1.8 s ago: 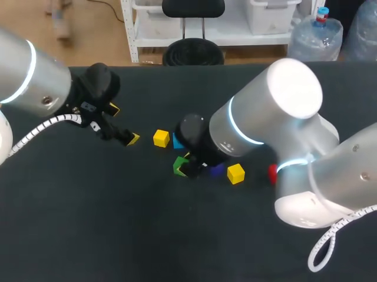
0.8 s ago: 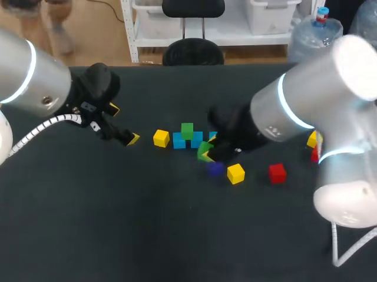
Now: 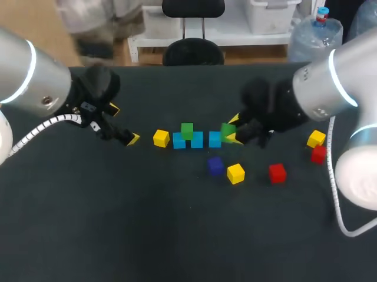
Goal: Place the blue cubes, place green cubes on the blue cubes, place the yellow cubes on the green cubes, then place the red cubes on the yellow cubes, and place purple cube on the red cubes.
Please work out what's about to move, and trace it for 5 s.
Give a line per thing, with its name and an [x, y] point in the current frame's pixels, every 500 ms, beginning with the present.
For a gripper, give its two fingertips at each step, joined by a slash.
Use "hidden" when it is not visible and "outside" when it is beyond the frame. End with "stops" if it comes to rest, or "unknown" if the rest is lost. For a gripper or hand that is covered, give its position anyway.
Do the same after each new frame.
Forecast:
green cube: [229, 133] [228, 130] [223, 128] [216, 129] [212, 131] [208, 133] [207, 131] stops
robot's right gripper: [230, 137]/[232, 126] [235, 129]/[235, 118] [227, 131]/[225, 122] [218, 130]/[216, 122] [213, 133]/[212, 125] [212, 135]/[211, 126] [210, 133]/[210, 125] stops

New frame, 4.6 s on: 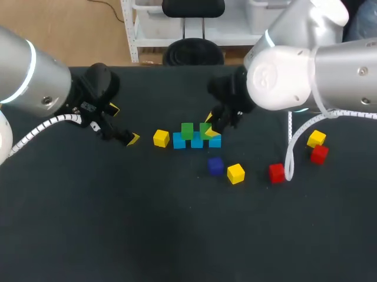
robot's right gripper: [209, 134]/[209, 125] [208, 133]/[208, 125] [208, 141]/[209, 117] [213, 130]/[215, 106] [230, 120]/[231, 94] [255, 140]/[245, 111] [264, 163]/[251, 133] [267, 178]/[251, 149] [253, 186]/[239, 158] [249, 189]/[235, 160] [245, 184]/[233, 162]

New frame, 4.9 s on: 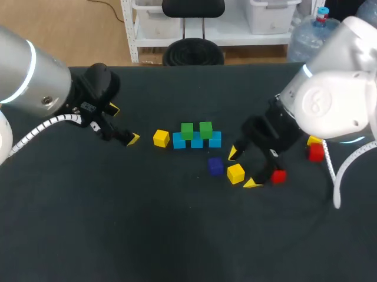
yellow cube: [236, 174] [236, 175] [234, 153] [233, 132] [227, 120] [214, 119] [204, 119] [199, 120] stops
robot's right gripper: [246, 186]/[232, 160] [241, 177]/[235, 167] [242, 164]/[237, 154] [240, 131]/[238, 121] [230, 115]/[230, 104] [214, 119]/[214, 109] [207, 123]/[208, 113] [202, 126]/[202, 116] stops

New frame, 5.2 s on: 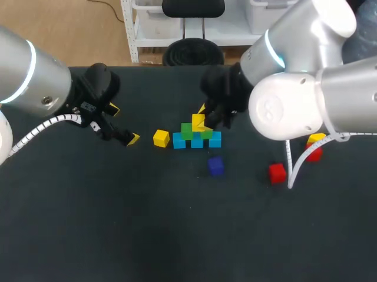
robot's right gripper: [201, 126]/[202, 117] [201, 126]/[201, 116] [201, 126]/[201, 116] [200, 126]/[200, 116] [200, 125]/[200, 115] [200, 127]/[200, 113] [201, 126]/[202, 107] [205, 121]/[207, 102] [215, 113]/[215, 112] [210, 115]/[210, 115] [209, 114]/[209, 114]

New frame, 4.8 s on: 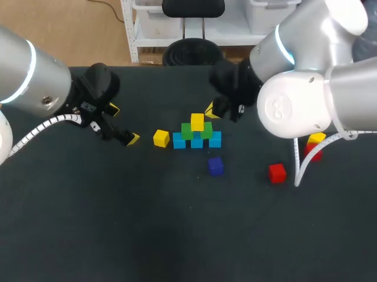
robot's right gripper: [209, 115]/[209, 114] [209, 114]/[209, 114] [210, 116]/[210, 115] [208, 116]/[208, 116] [207, 116]/[207, 116] [212, 114]/[212, 113] [236, 101]/[236, 101] [259, 109]/[265, 97] [271, 125]/[288, 102] [291, 122]/[307, 103] [312, 125]/[326, 107]

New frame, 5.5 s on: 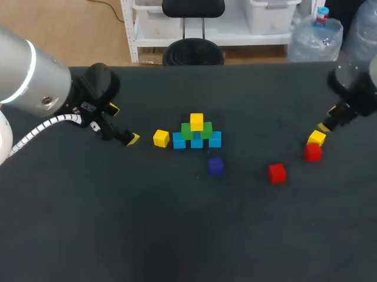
yellow cube: [316, 139] [316, 139] [316, 139] [316, 139] [316, 139] [316, 139] [316, 139] [316, 139] [313, 137] [301, 121] [293, 112]
robot's right gripper: [323, 128]/[332, 116] [321, 133]/[328, 120] [317, 140]/[322, 129] [313, 139]/[318, 127] [306, 139]/[312, 127] [305, 140]/[311, 128] [309, 141]/[315, 130] [317, 145]/[323, 133] [317, 144]/[321, 137] [311, 128]/[314, 119] [285, 115]/[286, 105]

